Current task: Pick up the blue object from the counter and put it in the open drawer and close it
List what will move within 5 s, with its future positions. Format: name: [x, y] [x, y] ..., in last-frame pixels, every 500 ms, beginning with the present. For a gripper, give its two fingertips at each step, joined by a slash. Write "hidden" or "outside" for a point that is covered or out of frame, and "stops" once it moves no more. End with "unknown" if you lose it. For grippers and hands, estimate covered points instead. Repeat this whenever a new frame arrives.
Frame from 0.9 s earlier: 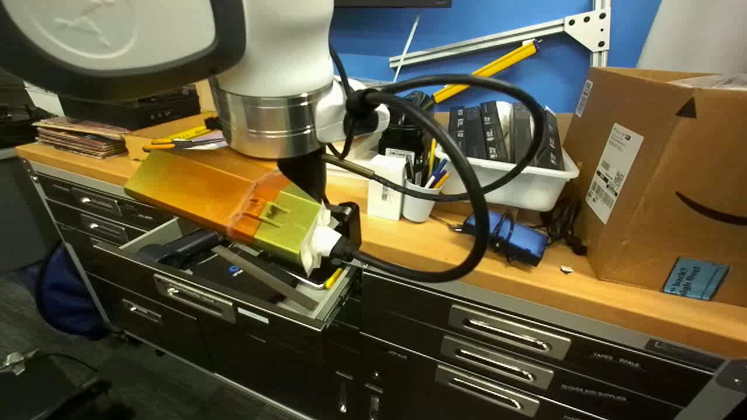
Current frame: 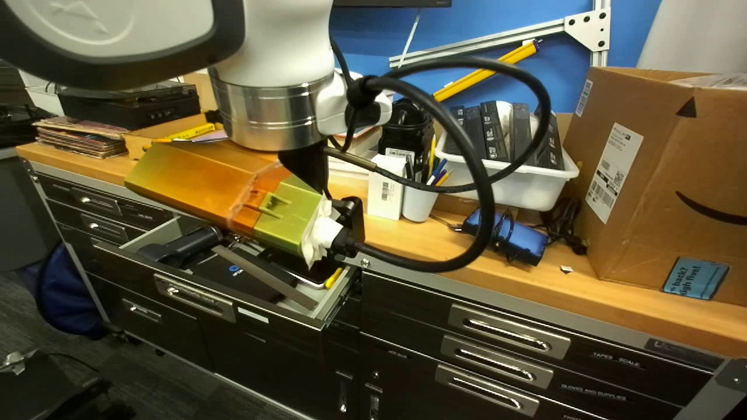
small blue block: hidden [249, 191] [249, 191] [249, 191] [249, 191] [249, 191] [247, 194] [257, 224] [260, 260] [263, 284] [263, 284]
gripper: [332, 269]/[269, 246] [330, 199]/[270, 200] [290, 184]/[241, 191] [278, 191]/[236, 196] [269, 190]/[232, 192] [262, 192]/[235, 193] [258, 196]/[245, 196] [268, 227]/[252, 228] [271, 265]/[254, 267] [281, 275]/[242, 278] [267, 327]/[218, 322]

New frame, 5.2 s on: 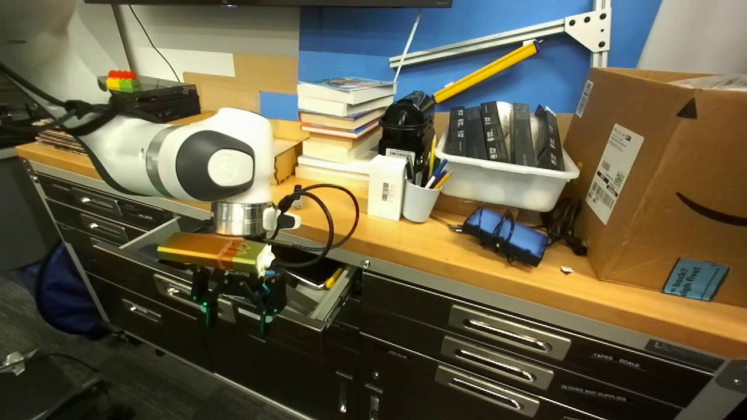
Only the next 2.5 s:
black drawer with metal handle: [226, 281] [227, 281] [240, 273] [256, 265] [264, 262] [265, 261]
gripper: [263, 334]/[214, 327] [265, 331]/[226, 317] [280, 308]/[243, 299] [296, 275]/[262, 279] [300, 260]/[269, 268] [301, 256]/[273, 264]

